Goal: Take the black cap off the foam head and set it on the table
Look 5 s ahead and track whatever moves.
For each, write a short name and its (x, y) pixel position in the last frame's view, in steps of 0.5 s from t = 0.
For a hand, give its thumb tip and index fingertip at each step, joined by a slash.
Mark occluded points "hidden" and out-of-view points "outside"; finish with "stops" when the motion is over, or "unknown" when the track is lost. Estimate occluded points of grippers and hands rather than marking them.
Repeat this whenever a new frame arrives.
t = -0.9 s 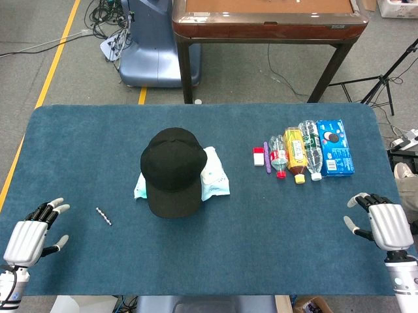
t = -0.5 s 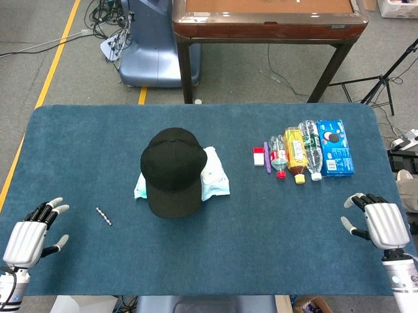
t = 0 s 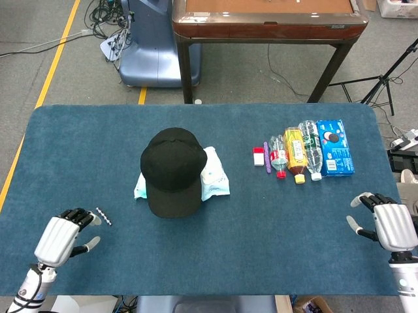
left robot hand: (99, 238)/(99, 223) (128, 233)/(128, 222) (142, 228)/(142, 217) (156, 225)/(157, 214) (168, 224)/(168, 213) (174, 219)/(173, 209) (172, 216)/(170, 205) (170, 216)/(169, 202) (167, 213)/(169, 203) (165, 213)/(168, 205) (164, 211)/(167, 204)
right robot hand: (348, 217)/(352, 205) (355, 215)/(359, 203) (357, 214)/(361, 202) stops

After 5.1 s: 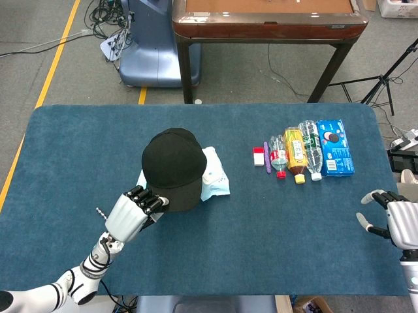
black cap: (174, 170) (174, 162) (174, 153) (172, 143) (160, 130) (131, 119) (101, 127) (85, 151) (79, 178) (84, 197) (84, 198)
left robot hand: (163, 211)/(167, 203) (161, 198)/(163, 190) (160, 184)/(162, 178) (157, 170)/(158, 164) (146, 155)/(147, 149) (123, 143)/(123, 137) (101, 150)/(102, 143) (88, 173)/(89, 167) (83, 201)/(85, 193) (83, 223)/(85, 203) (78, 248)/(82, 222)

